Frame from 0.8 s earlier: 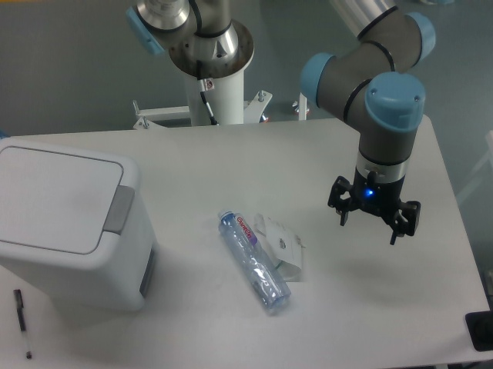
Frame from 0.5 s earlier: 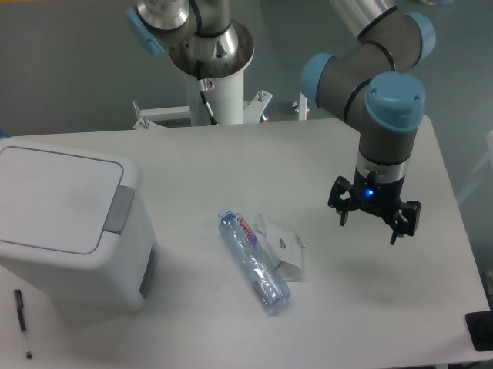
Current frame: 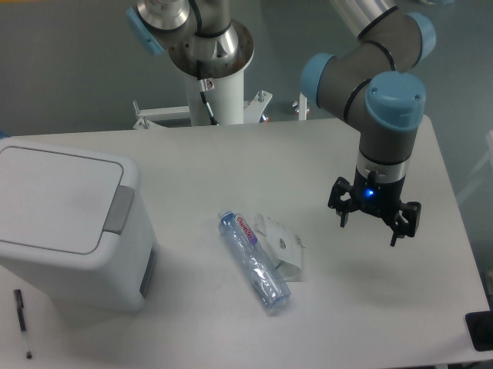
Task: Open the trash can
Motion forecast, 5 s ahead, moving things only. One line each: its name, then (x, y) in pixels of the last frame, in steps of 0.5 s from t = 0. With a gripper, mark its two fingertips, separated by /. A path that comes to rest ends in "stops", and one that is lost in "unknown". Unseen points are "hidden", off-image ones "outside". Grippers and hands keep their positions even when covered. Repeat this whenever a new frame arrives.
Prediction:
gripper: (392, 240)/(346, 222) (387, 247)/(338, 235) (354, 265)/(303, 251) (320, 271)/(263, 259) (292, 269)/(233, 257) (280, 262)/(219, 251) (242, 252)/(182, 241) (213, 237)/(154, 223) (194, 230)/(136, 216) (186, 231)/(130, 217) (186, 232)/(130, 217)

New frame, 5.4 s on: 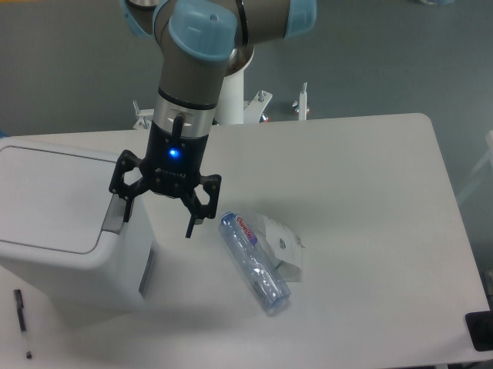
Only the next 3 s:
gripper: (187, 232)/(131, 217) (179, 229)/(123, 213) (179, 230)/(123, 215) (180, 232)/(124, 217) (186, 233)/(129, 218) (326, 240)/(272, 233) (399, 247)/(347, 234)

